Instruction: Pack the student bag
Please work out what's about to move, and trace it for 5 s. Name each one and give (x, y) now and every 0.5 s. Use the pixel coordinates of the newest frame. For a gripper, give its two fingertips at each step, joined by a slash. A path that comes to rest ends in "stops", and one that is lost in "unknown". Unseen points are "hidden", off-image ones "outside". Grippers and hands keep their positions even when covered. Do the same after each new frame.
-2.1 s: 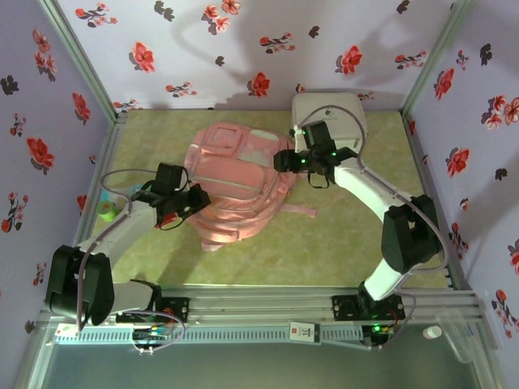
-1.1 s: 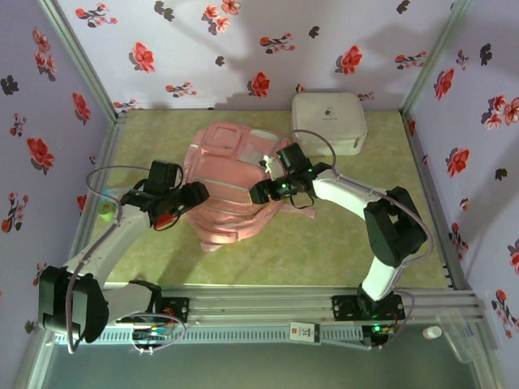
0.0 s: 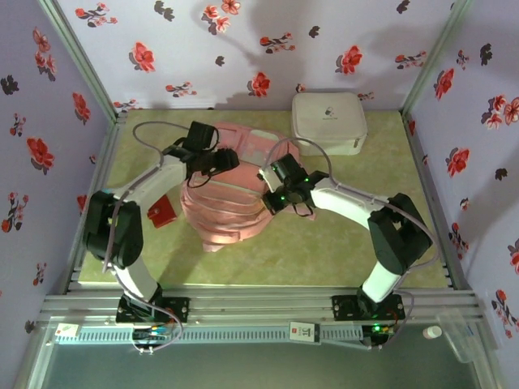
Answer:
pink backpack: (237, 182) (243, 182) (246, 181) (248, 180) stops
robot's left gripper: (225, 167)/(236, 162) (239, 162)/(249, 159) (243, 161)/(250, 159) (244, 160)/(250, 157) (240, 165)/(251, 160) (239, 196)/(253, 195) (248, 206)/(257, 206) (249, 205)/(250, 205) (247, 202)/(247, 202) (215, 198)/(216, 198) (234, 203)/(234, 203)
robot's right gripper: (267, 202)/(268, 202) (280, 192)/(280, 192) (274, 201)/(274, 201) (256, 205)/(256, 205) (260, 200)/(274, 197) (277, 182)/(291, 188) (276, 180)/(289, 187) (273, 180)/(285, 187) (271, 181)/(274, 183) (276, 181)/(277, 182) (284, 165)/(294, 171)

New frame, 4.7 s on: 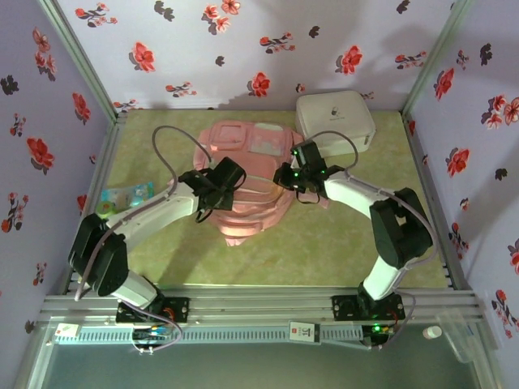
red wallet: hidden (161, 211) (161, 211) (161, 211) (161, 211) (161, 211) (161, 211) (161, 212) (162, 210) (178, 196) (216, 179)
robot's left gripper: (217, 197)/(217, 197) (239, 205)/(239, 206) (239, 205)/(240, 205) (220, 199)/(220, 199) (212, 182)/(213, 182) (169, 185)/(195, 180) (152, 216)/(170, 208) (162, 201)/(172, 199) (167, 202)/(167, 202) (178, 179)/(179, 179) (212, 165)/(212, 165)
robot's right gripper: (277, 178)/(278, 179) (289, 165)/(299, 173) (284, 177)/(290, 184) (285, 179)/(287, 181) (284, 178)/(287, 179) (287, 165)/(303, 173) (286, 166)/(303, 174) (282, 168)/(298, 176) (276, 174)/(292, 180) (266, 177)/(282, 182) (233, 193)/(249, 190)

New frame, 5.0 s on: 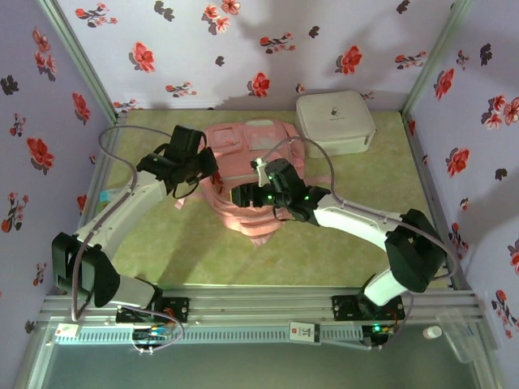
red wallet: (216, 179) (223, 169) (222, 169) (259, 159) (297, 149) (304, 151) (305, 152) (306, 153) (305, 172) (285, 176) (270, 171)
robot's left gripper: (212, 165)/(213, 165) (218, 159)/(218, 159) (216, 159)/(222, 154) (198, 159)/(222, 148) (231, 166)/(258, 178) (243, 175)/(257, 195) (249, 179)/(256, 191) (252, 181)/(253, 183) (253, 176)/(254, 176) (256, 155)/(256, 156) (257, 154)/(257, 155)
robot's right gripper: (233, 193)/(249, 190) (223, 186)/(236, 176) (227, 177)/(229, 176) (264, 167)/(265, 167) (306, 159)/(307, 159) (307, 162)/(309, 162) (307, 163)/(309, 163) (308, 165)/(310, 166) (307, 182)/(309, 182) (289, 183)/(290, 184) (263, 166)/(264, 168)

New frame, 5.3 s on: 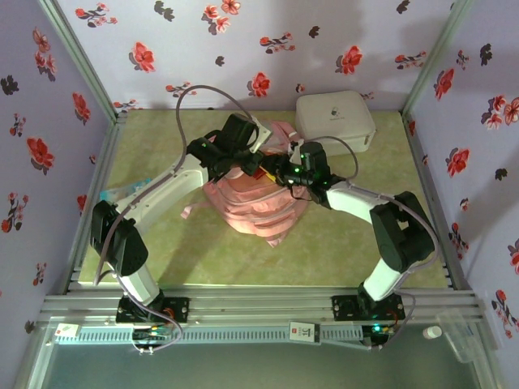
pink backpack: (255, 177) (255, 177) (255, 177) (253, 175) (251, 172) (253, 171) (258, 170) (263, 171) (265, 171) stops
robot's left gripper: (256, 154)/(256, 154) (255, 154)/(259, 156) (227, 156)/(250, 162) (210, 172)/(223, 166) (222, 170)/(225, 169) (218, 170)/(219, 169) (229, 171)/(230, 171) (249, 179)/(250, 179) (250, 179)/(251, 178) (252, 177)/(253, 176) (255, 178)/(255, 177)
robot's right gripper: (261, 164)/(265, 169) (292, 161)/(298, 168) (301, 170)/(313, 177) (285, 177)/(297, 184) (281, 177)/(287, 180) (273, 161)/(283, 164) (275, 173)/(288, 174) (259, 199)/(267, 199) (255, 197)/(264, 197) (261, 192)/(266, 192) (270, 195)/(271, 195)

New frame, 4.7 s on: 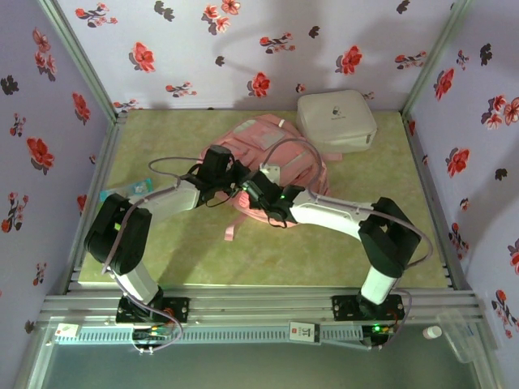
pink backpack: (267, 171) (270, 170) (270, 171) (270, 171) (270, 171) (270, 171) (269, 171) (261, 172) (254, 173) (247, 174) (246, 174)
robot's left gripper: (253, 177)/(253, 176) (255, 179)/(256, 178) (248, 177)/(249, 176) (249, 177)/(250, 176) (249, 177)/(250, 177) (249, 177)/(250, 176) (248, 177)/(248, 176) (244, 176)/(244, 175) (216, 179)/(225, 171) (220, 188)/(224, 182) (220, 186)/(221, 185)
robot's right gripper: (262, 192)/(265, 192) (276, 198)/(277, 198) (298, 202)/(303, 203) (266, 202)/(275, 199) (266, 201)/(271, 199) (271, 199)/(271, 199) (290, 200)/(291, 199) (298, 191)/(298, 191) (264, 195)/(264, 195) (249, 195)/(249, 195) (270, 195)/(270, 195)

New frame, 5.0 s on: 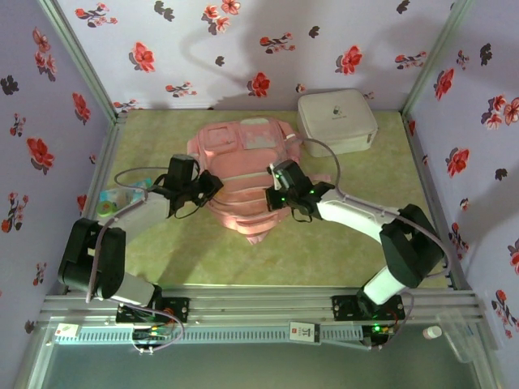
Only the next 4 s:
robot's left gripper: (220, 186)/(221, 185) (217, 186)/(218, 185) (215, 186)/(216, 185) (217, 186)/(218, 186) (179, 169)/(203, 162) (115, 206)/(141, 189) (129, 193)/(157, 186) (142, 185)/(170, 182) (142, 180)/(170, 177)
robot's right gripper: (270, 195)/(271, 194) (287, 187)/(287, 187) (287, 179)/(288, 179) (287, 178)/(288, 178) (314, 150)/(345, 151) (369, 173)/(399, 185) (363, 181)/(391, 191) (354, 180)/(382, 188) (356, 178)/(384, 186)

